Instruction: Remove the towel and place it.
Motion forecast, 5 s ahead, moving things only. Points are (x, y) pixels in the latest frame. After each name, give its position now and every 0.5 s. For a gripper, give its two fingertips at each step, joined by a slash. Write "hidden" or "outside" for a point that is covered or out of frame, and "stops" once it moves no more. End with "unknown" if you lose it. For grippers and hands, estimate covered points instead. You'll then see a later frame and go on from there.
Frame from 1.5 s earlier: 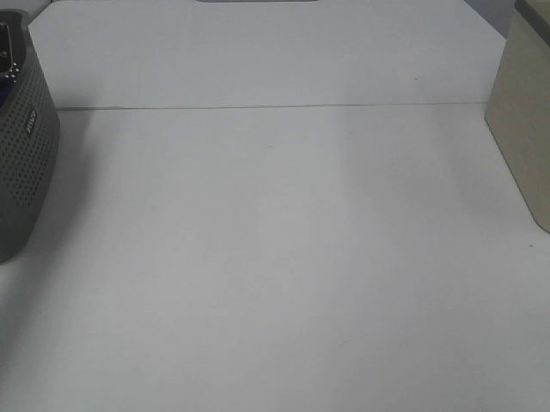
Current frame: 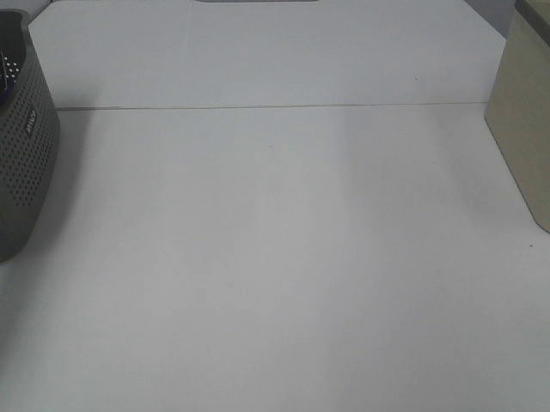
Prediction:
blue towel: (4, 91) (4, 91) (4, 91) (4, 91) (4, 90) (4, 79) (12, 48) (45, 69) (102, 72) (114, 73) (119, 73)
right gripper: outside outside outside outside outside outside (531, 180)/(542, 164) (451, 65)/(490, 21) (410, 17)/(437, 2) (309, 48)/(335, 23) (199, 91)/(225, 50)

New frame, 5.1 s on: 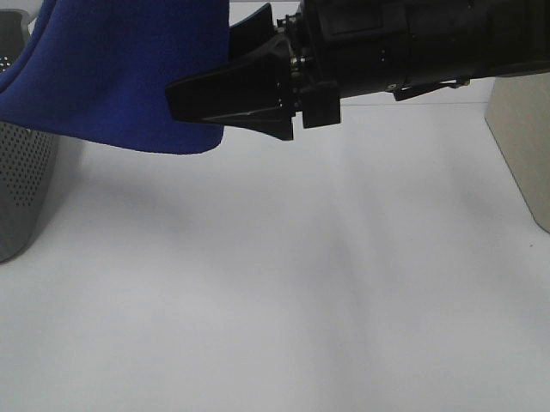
blue towel: (120, 73) (129, 74) (147, 76) (182, 77) (199, 69) (254, 78) (321, 94) (271, 85) (278, 67) (269, 62) (275, 64)
right gripper: (169, 103)/(196, 57) (185, 128)/(197, 114) (203, 126)/(208, 121) (257, 114)/(259, 109) (314, 88)/(313, 82) outside outside outside outside outside outside

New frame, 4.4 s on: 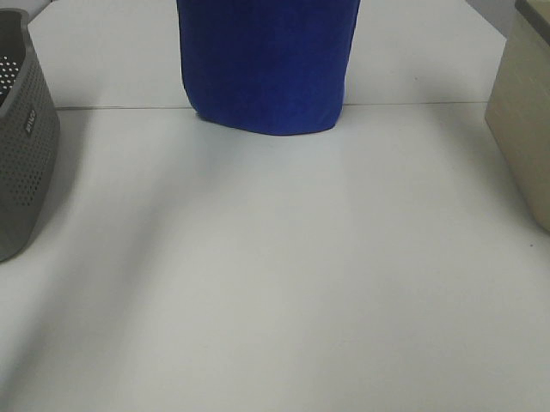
blue towel: (267, 62) (274, 63) (281, 65) (266, 75) (264, 106) (262, 138) (268, 193) (276, 254) (283, 292) (290, 295) (295, 296)
right gripper: outside outside outside outside outside (467, 70)/(474, 76) (479, 180)/(487, 185) (493, 316)/(503, 321) (502, 398)/(512, 403) outside outside

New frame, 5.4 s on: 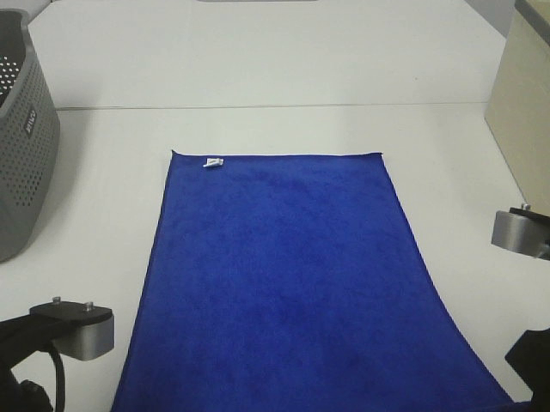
left gripper: outside outside outside (72, 211)/(133, 211) (116, 153)/(168, 147) (130, 146)/(176, 137) (134, 168)/(176, 158) (139, 179)/(180, 167) (146, 178)/(185, 165) (157, 175)/(194, 163) (188, 169)/(221, 161)
right gripper: outside outside (475, 307)/(547, 315) (448, 141)/(518, 161) (444, 82)/(505, 107) (418, 85)/(469, 109) (390, 126)/(433, 145) (381, 154)/(419, 171) (378, 156)/(414, 175) (371, 154)/(404, 173) (354, 157)/(380, 168)

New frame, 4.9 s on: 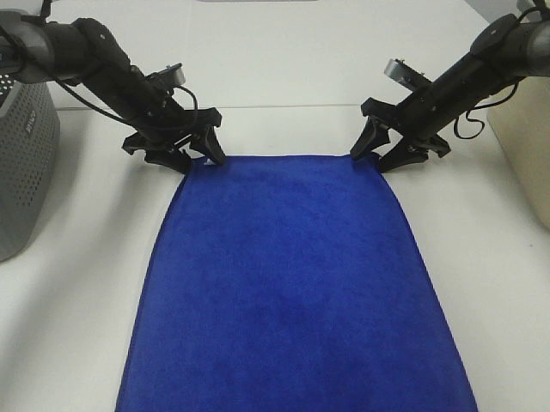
blue towel: (289, 295) (289, 293) (290, 290) (299, 276) (299, 268) (298, 260) (298, 265) (297, 264) (297, 265) (297, 267) (297, 270)
left gripper: (187, 170)/(222, 161) (196, 163)/(216, 157) (205, 155)/(211, 152) (205, 122)/(210, 118) (205, 104)/(211, 100) (217, 83)/(224, 79) (222, 95)/(229, 92) (224, 97)/(231, 93) (224, 100)/(233, 96) (210, 99)/(231, 96) (196, 97)/(229, 97)
right gripper: (354, 158)/(381, 169) (357, 153)/(373, 161) (360, 149)/(365, 152) (360, 108)/(363, 111) (358, 87)/(362, 90) (360, 75)/(363, 79) (359, 89)/(362, 93) (358, 87)/(361, 92) (359, 86)/(364, 90) (355, 83)/(373, 88) (351, 81)/(383, 85)

